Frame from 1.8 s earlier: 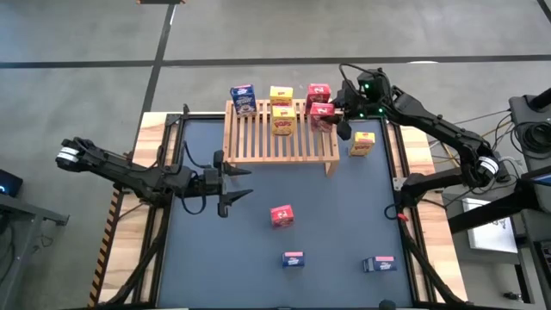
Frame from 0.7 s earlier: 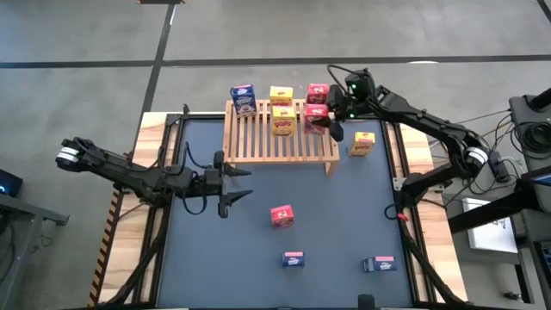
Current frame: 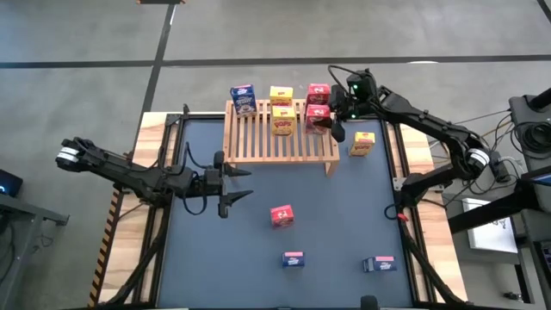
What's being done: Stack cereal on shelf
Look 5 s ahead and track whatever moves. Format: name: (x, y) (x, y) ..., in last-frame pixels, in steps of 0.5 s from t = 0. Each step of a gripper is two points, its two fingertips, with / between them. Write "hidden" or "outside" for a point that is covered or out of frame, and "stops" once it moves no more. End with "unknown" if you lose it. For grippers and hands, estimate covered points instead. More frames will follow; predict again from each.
robot's left gripper: (252, 175)/(253, 190) (252, 175)/(253, 190) (252, 175)/(253, 190) (252, 175)/(253, 190) (252, 175)/(253, 190) (252, 175)/(253, 190) (237, 166)/(239, 182) (215, 153)/(218, 168) (207, 153)/(210, 167) (207, 153)/(210, 167) (211, 156)/(214, 170)

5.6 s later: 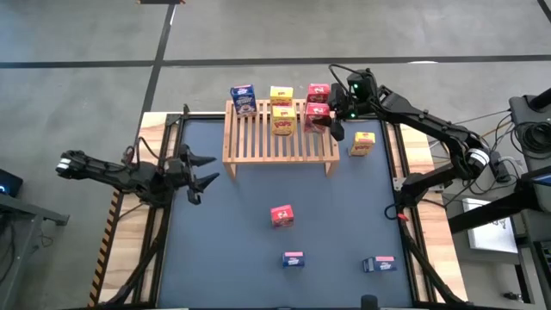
robot's left gripper: (217, 160)/(220, 173) (206, 158)/(209, 171) (208, 161)/(211, 174) (211, 163)/(213, 176) (213, 164)/(215, 178) stops
robot's right gripper: (312, 121)/(313, 112) (312, 121)/(312, 112) (312, 120)/(312, 111) (312, 120)/(312, 111) (313, 117)/(314, 108) (313, 121)/(314, 112) (313, 122)/(313, 113) (313, 124)/(313, 113) (315, 124)/(316, 113) (327, 120)/(328, 109) (343, 120)/(346, 107)

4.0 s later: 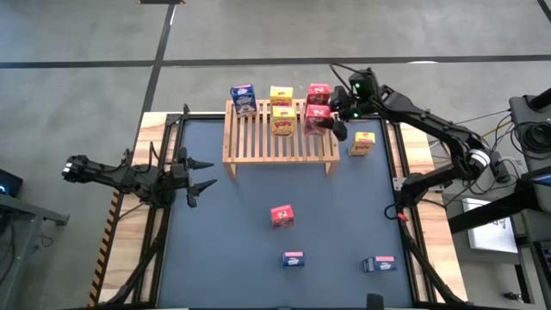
robot's right gripper: (315, 124)/(316, 113) (327, 120)/(328, 109) (343, 120)/(346, 107) (338, 159)/(333, 145) (314, 189)/(309, 174) (299, 204)/(294, 191) (291, 212)/(286, 199) (291, 213)/(285, 200) (291, 215)/(284, 198) (288, 218)/(282, 200) (286, 219)/(280, 201)

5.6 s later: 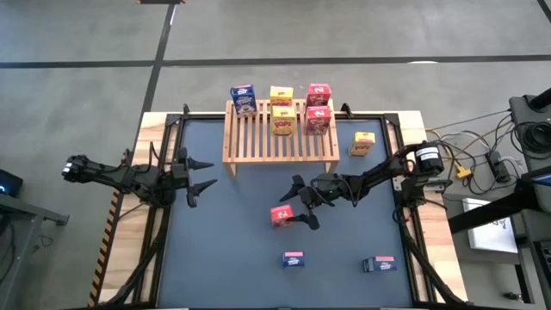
red cereal box: (282, 216) (282, 215) (282, 214) (282, 213) (282, 212) (282, 213) (283, 214) (290, 195) (304, 171) (315, 154) (322, 141)
robot's right gripper: (284, 219)/(279, 202) (283, 217)/(279, 200) (283, 217)/(279, 200) (283, 216)/(280, 202) (283, 215)/(280, 205) (283, 215)/(281, 207) (283, 215)/(281, 207) (289, 198)/(288, 190) (304, 173)/(304, 165) (316, 158)/(317, 150) (322, 145)/(323, 136)

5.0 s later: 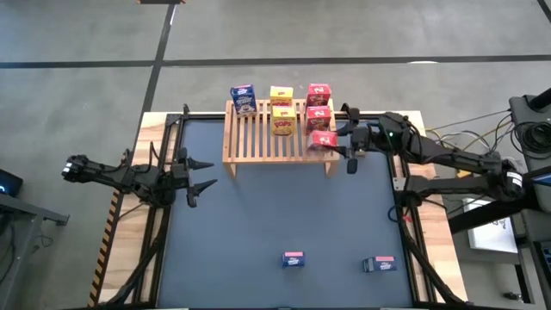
robot's right gripper: (322, 145)/(323, 136) (322, 142)/(322, 134) (321, 142)/(321, 134) (321, 143)/(320, 135) (321, 145)/(320, 133) (327, 142)/(327, 130) (338, 143)/(339, 131) (355, 158)/(353, 145) (355, 179)/(349, 165) (338, 181)/(335, 167) (331, 191)/(328, 177)

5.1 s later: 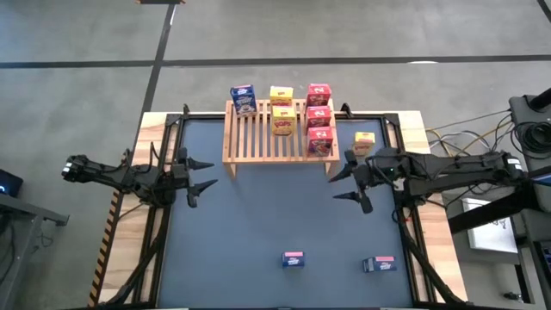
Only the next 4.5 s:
robot's right gripper: (332, 196)/(328, 182) (332, 189)/(330, 175) (326, 189)/(324, 176) (347, 154)/(351, 141) (364, 150)/(371, 138) (365, 141)/(373, 131) (359, 142)/(363, 132) stops

